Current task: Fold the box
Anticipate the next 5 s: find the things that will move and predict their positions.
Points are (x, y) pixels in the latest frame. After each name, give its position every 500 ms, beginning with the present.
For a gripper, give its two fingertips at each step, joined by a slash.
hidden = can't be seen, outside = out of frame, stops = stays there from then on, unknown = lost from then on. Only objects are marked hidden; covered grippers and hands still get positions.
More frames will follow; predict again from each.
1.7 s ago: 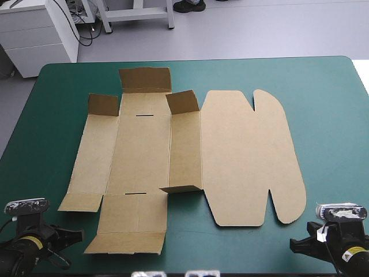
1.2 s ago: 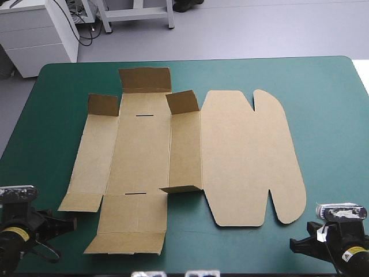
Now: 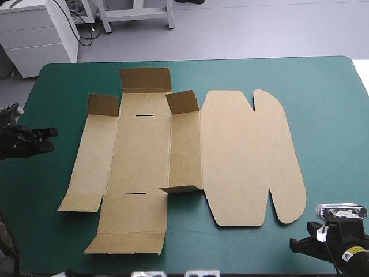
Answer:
brown cardboard box: (183, 160) (183, 160) (183, 160) (183, 160) (183, 160) (184, 160) (190, 158) (194, 153) (198, 133) (182, 147) (199, 119)
left gripper: (53, 145)/(52, 149) (61, 152)/(55, 158) (68, 159)/(58, 166) (77, 164)/(64, 171) (86, 165)/(73, 172) (95, 168)/(80, 174) (112, 166)/(94, 170) (112, 159)/(108, 161) (123, 115)/(119, 115) (165, 71)/(164, 68) (167, 54)/(166, 50)

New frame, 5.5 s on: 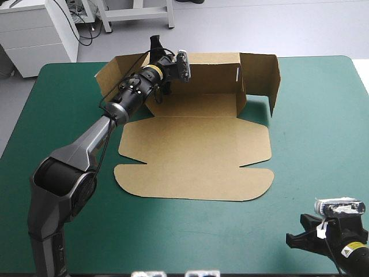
right gripper: (300, 218)/(303, 215) (298, 144)/(301, 141) (288, 63)/(291, 61) (262, 68)/(265, 66) (265, 89)/(268, 87) (273, 111)/(276, 110) (274, 104)/(277, 103) (265, 68)/(268, 66) (258, 71)/(261, 70) (259, 91)/(262, 90) (259, 110)/(263, 110)

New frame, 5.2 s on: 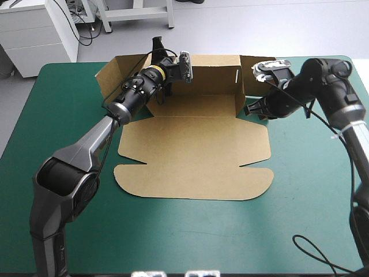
brown cardboard box: (192, 126) (192, 126) (192, 127) (191, 126) (186, 137) (186, 158) (192, 172) (195, 175) (200, 177) (216, 179) (219, 179)
left gripper: (170, 65)/(170, 62) (170, 65)/(170, 62) (171, 66)/(170, 63) (164, 67)/(164, 64) (158, 77)/(158, 74) (149, 86)/(149, 83) (158, 92)/(157, 88) (166, 96)/(165, 92) (173, 100)/(172, 96) (185, 109)/(185, 106) (187, 110)/(186, 107)
right gripper: (259, 118)/(263, 117) (285, 155)/(288, 153) (310, 182)/(312, 180) (308, 184)/(311, 182) (308, 179)/(311, 177) (308, 177)/(310, 174) (307, 174)/(309, 172) (305, 170)/(307, 168) (303, 166)/(305, 164) (302, 158)/(305, 155) (298, 119)/(301, 117)

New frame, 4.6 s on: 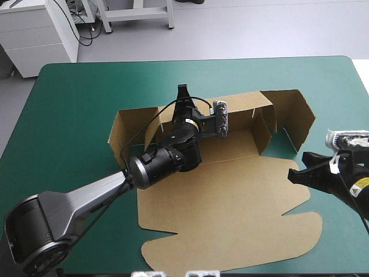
right gripper: (302, 156)/(305, 153) (296, 110)/(299, 107) (286, 77)/(289, 76) (284, 83)/(287, 82) (281, 88)/(284, 88) (279, 94)/(282, 94) (277, 104)/(279, 104) (274, 113)/(277, 113) (271, 121)/(274, 120) (268, 123)/(271, 123) (265, 126)/(268, 125)

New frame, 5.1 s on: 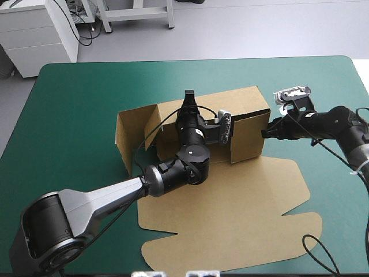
brown cardboard box: (217, 179) (218, 178) (218, 176) (219, 175) (217, 174) (216, 172) (216, 172) (219, 171) (221, 173) (222, 174) (223, 176)
left gripper: (187, 109)/(186, 105) (185, 109)/(184, 105) (183, 109)/(182, 106) (181, 110)/(180, 106) (181, 109)/(180, 106) (181, 109)/(180, 105) (186, 118)/(186, 104) (198, 125)/(197, 104) (206, 122)/(199, 98) (214, 117)/(199, 91) (213, 110)/(191, 83)
right gripper: (264, 127)/(268, 125) (259, 124)/(266, 120) (254, 122)/(264, 115) (248, 119)/(262, 110) (248, 116)/(259, 109) (247, 113)/(256, 108) (247, 112)/(255, 108) (251, 110)/(257, 106) (253, 110)/(259, 107) (256, 111)/(261, 108) (258, 111)/(263, 109)

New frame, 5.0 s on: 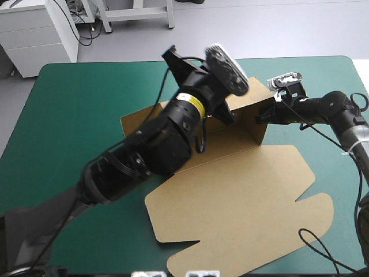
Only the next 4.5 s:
brown cardboard box: (224, 176) (219, 172) (209, 170) (195, 179) (195, 176) (196, 172) (196, 167) stops
left gripper: (221, 113)/(199, 84) (67, 75)/(44, 70) (51, 98)/(31, 95) (53, 101)/(35, 97) (54, 102)/(36, 98) (54, 104)/(36, 99) stops
right gripper: (258, 112)/(263, 110) (257, 102)/(261, 101) (261, 100)/(265, 99) (242, 119)/(247, 119) (239, 113)/(244, 112) (241, 99)/(249, 99) (247, 83)/(261, 83) (247, 79)/(263, 79) (236, 92)/(251, 92) (231, 106)/(246, 106)

